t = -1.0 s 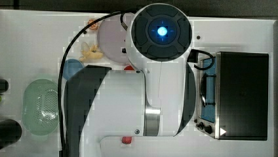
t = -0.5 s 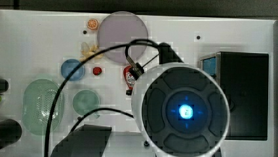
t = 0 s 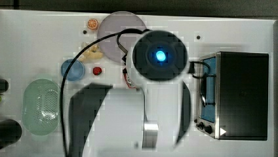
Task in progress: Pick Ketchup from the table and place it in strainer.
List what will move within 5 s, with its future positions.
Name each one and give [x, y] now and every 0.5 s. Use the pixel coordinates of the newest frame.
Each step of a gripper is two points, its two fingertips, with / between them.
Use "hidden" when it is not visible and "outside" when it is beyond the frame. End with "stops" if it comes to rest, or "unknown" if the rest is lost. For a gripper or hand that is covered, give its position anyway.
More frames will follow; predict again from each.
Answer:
red ketchup bottle: [130, 79] hidden hidden [131, 79] [132, 78] [132, 77] [131, 77] [119, 76] [103, 75] [83, 83] [62, 92]
gripper: [154, 85]/[133, 67] [147, 85]/[126, 78] [145, 76]/[124, 76] [143, 81]/[125, 84] [142, 89]/[125, 91] [142, 86]/[126, 88] [140, 86]/[128, 88] [139, 83]/[125, 86] [113, 82]/[95, 85] [66, 101]/[48, 101] [44, 113]/[26, 112]

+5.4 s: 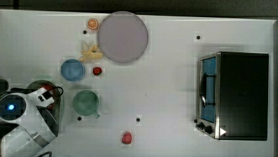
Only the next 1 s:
gripper: [47, 112]/[25, 109] [59, 111]/[39, 106] [85, 92]/[64, 80]

